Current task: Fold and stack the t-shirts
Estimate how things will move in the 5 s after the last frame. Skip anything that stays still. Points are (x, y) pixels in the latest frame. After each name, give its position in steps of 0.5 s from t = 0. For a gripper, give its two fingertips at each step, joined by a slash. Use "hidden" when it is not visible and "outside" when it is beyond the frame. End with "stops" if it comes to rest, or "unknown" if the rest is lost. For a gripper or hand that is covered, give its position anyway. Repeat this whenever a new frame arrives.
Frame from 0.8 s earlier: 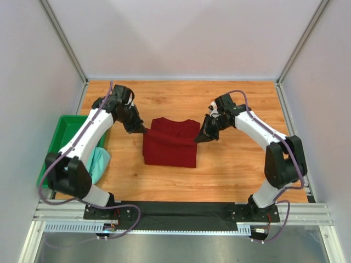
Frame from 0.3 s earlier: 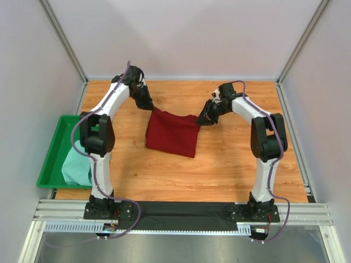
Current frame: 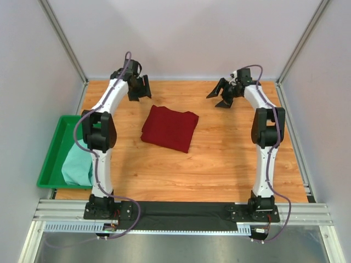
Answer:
dark red t-shirt: (170, 129) (170, 129) (172, 128) (172, 128) (172, 128) (172, 128) (171, 128) (179, 130) (217, 136) (257, 152) (268, 162)
robot's left gripper: (140, 100)/(151, 97) (151, 114)/(153, 114) (152, 124)/(152, 123) (148, 136)/(148, 136) (140, 131)/(145, 130) (135, 147)/(140, 145) (134, 146)/(139, 145) (133, 145)/(139, 143) (141, 151)/(146, 149) (146, 150)/(150, 149) (147, 150)/(152, 149)
robot's right gripper: (207, 98)/(215, 106) (183, 111)/(183, 111) (189, 116)/(189, 116) (192, 116)/(193, 117) (198, 110)/(207, 116) (197, 114)/(205, 117) (196, 116)/(200, 118) (201, 124)/(201, 124) (250, 146)/(250, 146) (285, 171)/(285, 171) (297, 183)/(297, 183)

